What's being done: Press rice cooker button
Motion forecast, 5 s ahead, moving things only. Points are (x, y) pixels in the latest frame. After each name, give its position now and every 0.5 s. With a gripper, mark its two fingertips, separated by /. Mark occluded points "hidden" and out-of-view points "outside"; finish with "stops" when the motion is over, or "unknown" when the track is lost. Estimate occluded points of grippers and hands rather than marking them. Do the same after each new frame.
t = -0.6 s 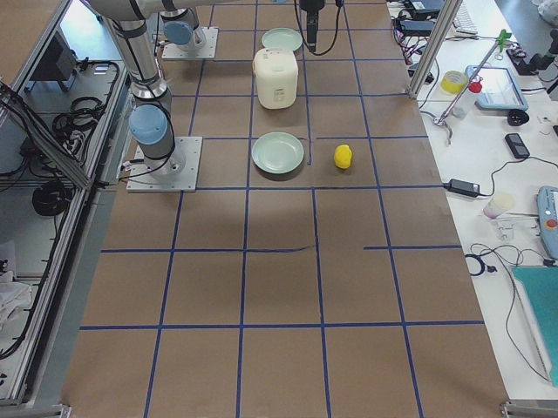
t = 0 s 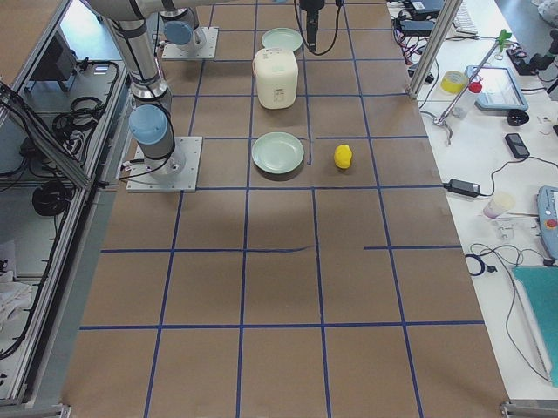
cream rice cooker lid: (276, 60) (276, 60) (276, 60) (276, 60) (276, 60) (276, 60) (275, 55) (274, 45) (273, 34) stops
black robot gripper: (312, 51)/(312, 50) (306, 51)/(306, 49) (300, 51)/(300, 49) (291, 56)/(291, 54) (282, 62)/(282, 61) (279, 67)/(279, 65) (283, 68)/(283, 66) (296, 64)/(296, 62) (310, 60)/(310, 58) (315, 59)/(315, 57) (317, 59)/(317, 58)

